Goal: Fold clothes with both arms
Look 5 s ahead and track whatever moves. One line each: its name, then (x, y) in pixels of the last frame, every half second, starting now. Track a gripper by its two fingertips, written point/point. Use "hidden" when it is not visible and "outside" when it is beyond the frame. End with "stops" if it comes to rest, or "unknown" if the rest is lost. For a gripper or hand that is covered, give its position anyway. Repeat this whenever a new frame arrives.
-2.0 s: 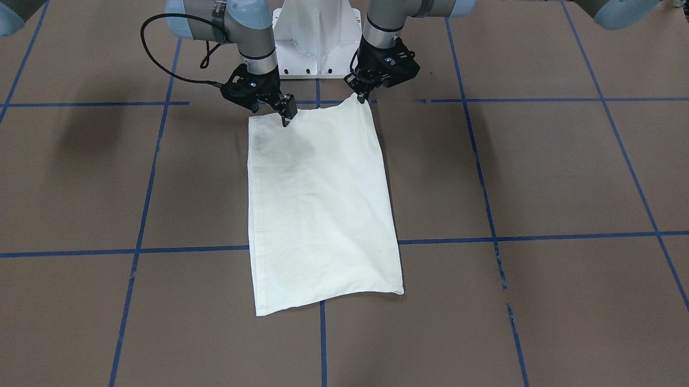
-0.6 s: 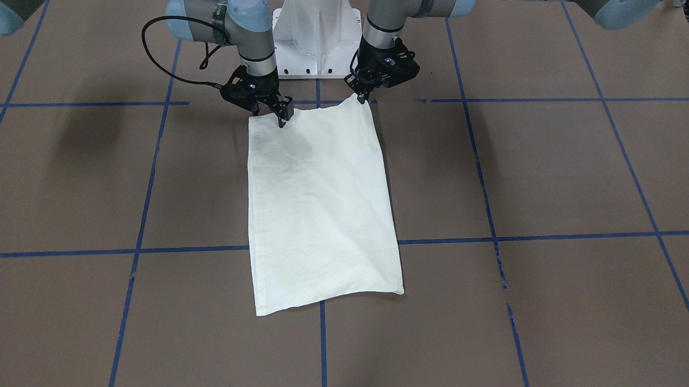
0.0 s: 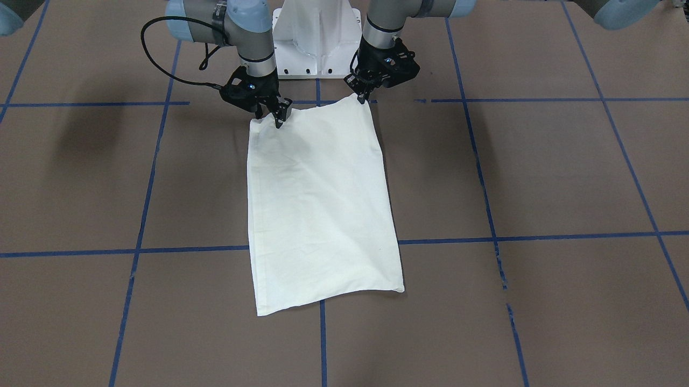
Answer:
white cloth: (320, 206) (320, 204) (320, 202) (321, 187) (324, 157) (330, 168) (335, 189) (337, 202) (340, 215) (341, 224) (338, 225)
robot's left gripper: (362, 102)/(361, 102) (362, 101)/(361, 102) (363, 101)/(362, 101) (362, 77)/(361, 77) (361, 46)/(360, 46) (369, 68)/(368, 68) (383, 135)/(382, 135) (389, 184)/(388, 184) (397, 195)/(396, 195) (405, 206)/(401, 208) (436, 219)/(410, 230)
robot's right gripper: (278, 127)/(261, 119) (274, 126)/(273, 125) (277, 125)/(276, 124) (275, 99)/(274, 99) (277, 71)/(276, 70) (281, 104)/(280, 104) (297, 177)/(295, 177) (302, 213)/(300, 212) (306, 230)/(304, 229) (307, 249)/(303, 247) (315, 267)/(286, 251)

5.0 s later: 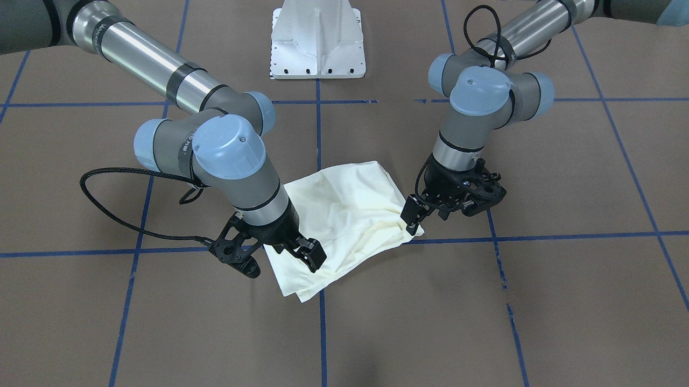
robot's left gripper: (438, 219)/(411, 232) (415, 205)/(387, 211) (388, 182)/(362, 187) (378, 173)/(353, 179) (362, 157)/(336, 159) (344, 134)/(319, 133) (356, 122)/(331, 119) (438, 119)/(410, 112) (600, 139)/(559, 132) outside outside
robot's right gripper: (315, 267)/(283, 251) (299, 267)/(260, 250) (268, 265)/(224, 248) (260, 265)/(217, 248) (256, 266)/(213, 249) (247, 272)/(204, 254) (230, 267)/(185, 252) (135, 233)/(86, 228) outside outside outside

